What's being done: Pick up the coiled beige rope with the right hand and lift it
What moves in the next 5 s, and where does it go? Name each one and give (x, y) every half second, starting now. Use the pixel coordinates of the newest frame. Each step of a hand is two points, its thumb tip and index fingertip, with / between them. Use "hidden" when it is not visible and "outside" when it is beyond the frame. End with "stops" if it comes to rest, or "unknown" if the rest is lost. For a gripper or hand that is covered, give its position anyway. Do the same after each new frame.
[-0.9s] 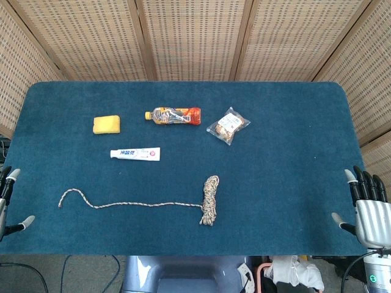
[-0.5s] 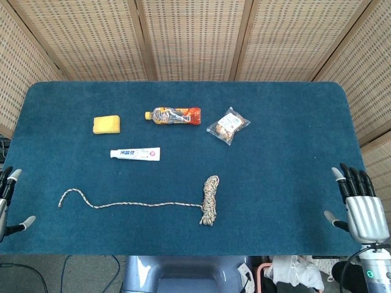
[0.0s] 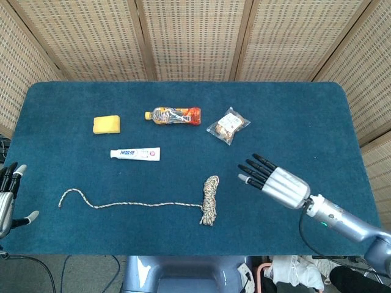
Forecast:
coiled beige rope: (191, 202) (191, 202) (191, 202) (192, 202) (197, 201) (200, 201) (200, 202) (200, 202) (200, 203) (199, 202) (195, 191)
left robot hand: (38, 212)/(26, 165) (39, 209)/(27, 163) (40, 209)/(28, 163) (41, 208)/(30, 162) (67, 201)/(65, 169) (88, 201)/(92, 183) (93, 203)/(96, 191) (95, 201)/(96, 194) (96, 199)/(97, 195) (97, 197)/(98, 195) (97, 185)/(98, 183)
right robot hand: (258, 187)/(239, 176) (219, 199)/(204, 195) (215, 198)/(201, 196) (215, 198)/(204, 197) (220, 199)/(211, 197) (224, 200)/(214, 197) (223, 200)/(214, 198) (222, 202)/(213, 199) (222, 202)/(213, 200) (222, 201)/(213, 199) (217, 193)/(206, 185)

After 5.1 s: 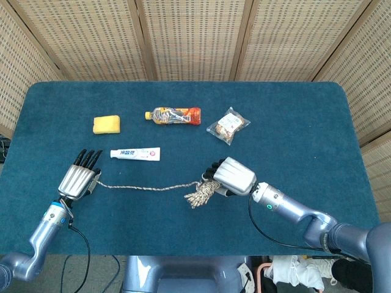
coiled beige rope: (193, 188) (199, 150) (202, 146) (189, 156) (184, 164) (178, 173) (180, 172) (178, 150) (196, 131) (201, 129) (202, 131)
left robot hand: (97, 181)/(98, 179) (112, 181)/(115, 178) (134, 186)/(137, 184) (159, 181)/(161, 178) (171, 155)/(174, 152) (169, 112)/(172, 109) (155, 100)/(157, 97) (155, 124)/(155, 120) (141, 146)/(143, 143) (129, 158)/(132, 138) (125, 162)/(131, 119)
right robot hand: (215, 190)/(204, 180) (215, 154)/(212, 138) (216, 151)/(214, 135) (199, 159)/(197, 146) (191, 169)/(188, 156) (185, 181)/(181, 167) (186, 184)/(183, 168) (186, 162)/(185, 144) (203, 139)/(205, 123) (208, 136)/(210, 121) (207, 139)/(210, 123)

